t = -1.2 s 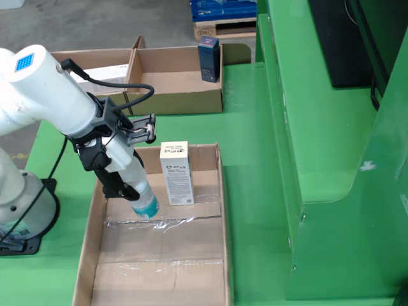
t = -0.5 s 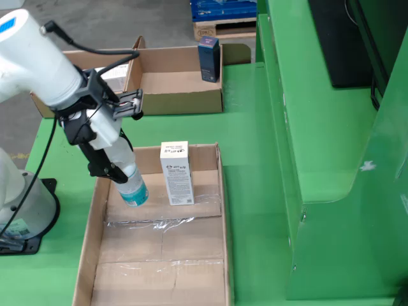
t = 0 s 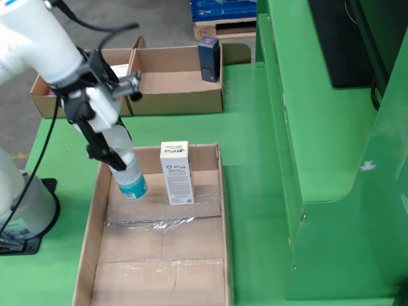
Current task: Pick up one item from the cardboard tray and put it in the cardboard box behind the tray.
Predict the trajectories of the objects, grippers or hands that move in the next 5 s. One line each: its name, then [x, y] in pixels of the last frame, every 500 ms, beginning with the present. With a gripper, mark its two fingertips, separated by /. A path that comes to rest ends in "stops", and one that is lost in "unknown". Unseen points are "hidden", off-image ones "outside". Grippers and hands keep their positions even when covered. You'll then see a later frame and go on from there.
white bottle with teal label: [124, 163] [145, 104] [167, 46] [140, 20] [103, 8] [86, 3] [87, 3] [89, 4] [93, 8] [99, 18] [97, 36]
robot's right gripper: [124, 155]/[119, 175] [155, 106]/[151, 126] [185, 44]/[188, 56] [144, 3]/[156, 6] outside outside outside outside outside outside/[119, 3] [105, 20]/[118, 28]

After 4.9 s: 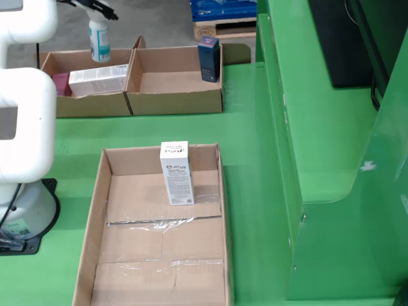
white bottle with teal label: [99, 32] [88, 54] [76, 76] [72, 77] [69, 78] [67, 80] stops
robot's right gripper: [106, 13]/[119, 21] [98, 46]/[111, 54] [81, 68]/[93, 77] [73, 66]/[88, 78] [65, 59]/[91, 79] [62, 54]/[94, 79] [62, 54]/[94, 79] [62, 54]/[94, 79] [58, 47]/[91, 70] [59, 22]/[92, 45] [71, 12]/[100, 38]

